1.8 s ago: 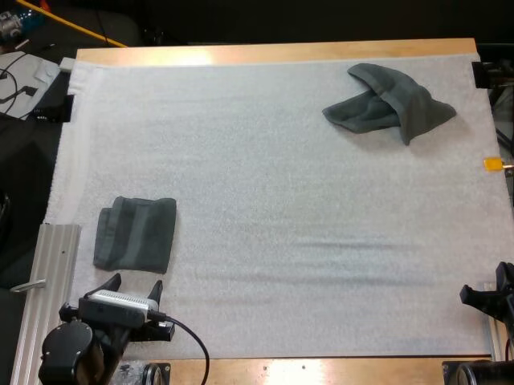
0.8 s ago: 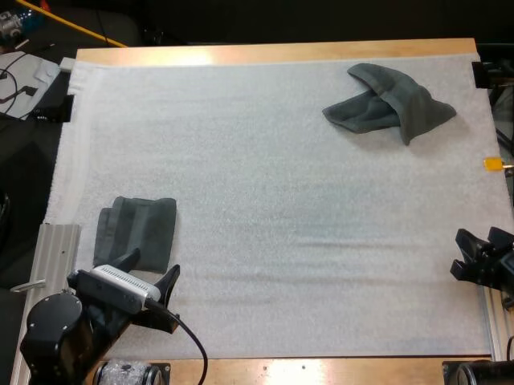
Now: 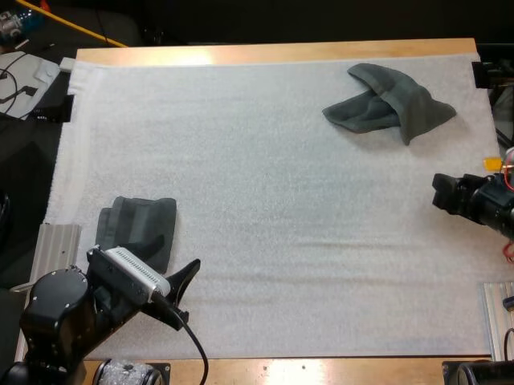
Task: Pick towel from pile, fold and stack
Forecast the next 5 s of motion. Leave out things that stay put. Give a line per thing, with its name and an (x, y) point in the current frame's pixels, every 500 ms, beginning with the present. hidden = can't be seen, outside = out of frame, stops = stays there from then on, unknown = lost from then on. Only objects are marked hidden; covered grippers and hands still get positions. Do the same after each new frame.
dark gray towel: (390, 103) (390, 103) (390, 103) (389, 103) (389, 102) (389, 102) (389, 102) (388, 103) (388, 103) (387, 117) (377, 141)
robot's right gripper: (460, 180) (446, 135) (433, 110) (417, 121) (410, 125) (416, 97) (414, 104) (403, 120) (402, 125) (408, 92) (419, 100)

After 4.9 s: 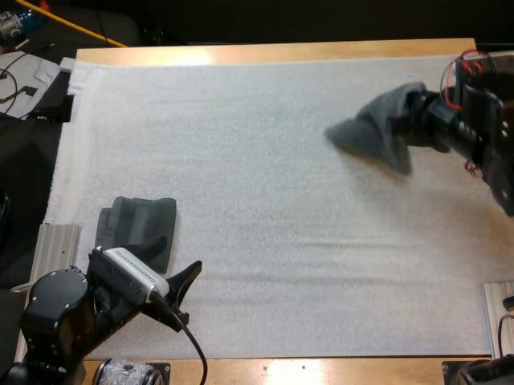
dark gray towel: (387, 128) (335, 192) (294, 240) (296, 229) (297, 223) (297, 222) (297, 222) (297, 222) (297, 222) (300, 223) (308, 226)
robot's left gripper: (174, 260) (175, 261) (175, 262) (175, 262) (175, 262) (176, 264) (176, 287) (177, 295) (177, 296) (177, 294) (202, 283)
robot's right gripper: (420, 92) (351, 179) (308, 188) (344, 146) (363, 143) (383, 170) (369, 219) (353, 230) (349, 234) (357, 238) (376, 244)

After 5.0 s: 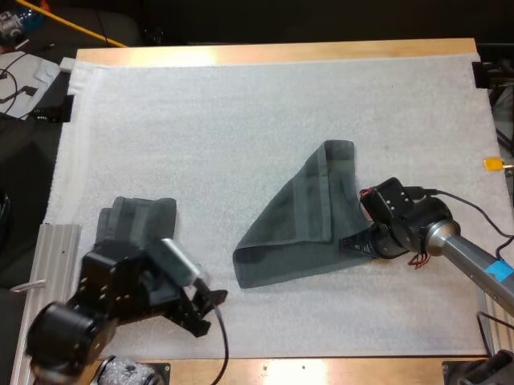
dark gray towel: (308, 226) (313, 226) (315, 226) (315, 226) (315, 226) (317, 226) (335, 239) (358, 257) stops
robot's left gripper: (202, 283) (237, 284) (248, 280) (249, 281) (248, 284) (252, 275) (244, 267) (248, 272) (259, 282) (295, 299) (304, 305)
robot's right gripper: (376, 244) (379, 252) (380, 254) (380, 254) (380, 254) (380, 253) (396, 243) (406, 251) (401, 255) (405, 254) (406, 254)

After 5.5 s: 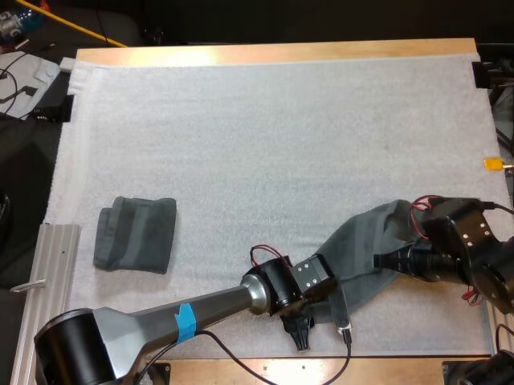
dark gray towel: (358, 258) (358, 258) (358, 258) (354, 260) (352, 267) (356, 280) (345, 271) (334, 233) (334, 220) (333, 201) (329, 199)
robot's left gripper: (301, 309) (294, 313) (296, 311) (278, 289) (272, 279) (264, 278) (268, 224) (257, 182) (259, 161) (258, 147) (252, 134)
robot's right gripper: (406, 254) (406, 254) (406, 254) (405, 233) (417, 236) (422, 263) (375, 216) (359, 172) (365, 151) (367, 128) (353, 103)

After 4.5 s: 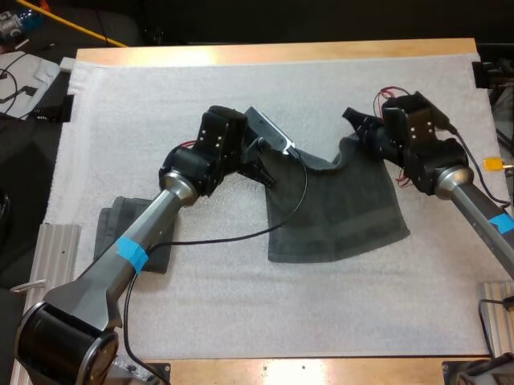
dark gray towel: (333, 201) (329, 199) (325, 196) stops
robot's left gripper: (258, 147) (252, 134) (230, 150) (209, 185) (188, 241) (195, 270) (208, 266) (210, 267) (212, 267) (212, 267) (218, 265)
robot's right gripper: (367, 128) (353, 103) (370, 114) (403, 151) (440, 208) (434, 231) (407, 237) (399, 237) (402, 234) (404, 240) (412, 242)

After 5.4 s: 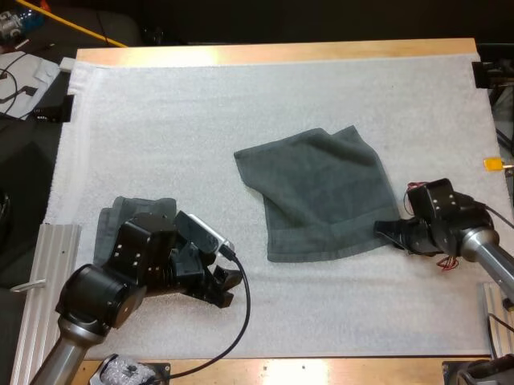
robot's left gripper: (221, 268) (221, 267) (227, 259) (265, 265) (271, 254) (271, 255) (270, 256) (266, 253) (264, 256) stops
robot's right gripper: (408, 238) (405, 239) (409, 243) (415, 246) (416, 246) (416, 247) (416, 247) (414, 245) (407, 230) (394, 233) (392, 233)

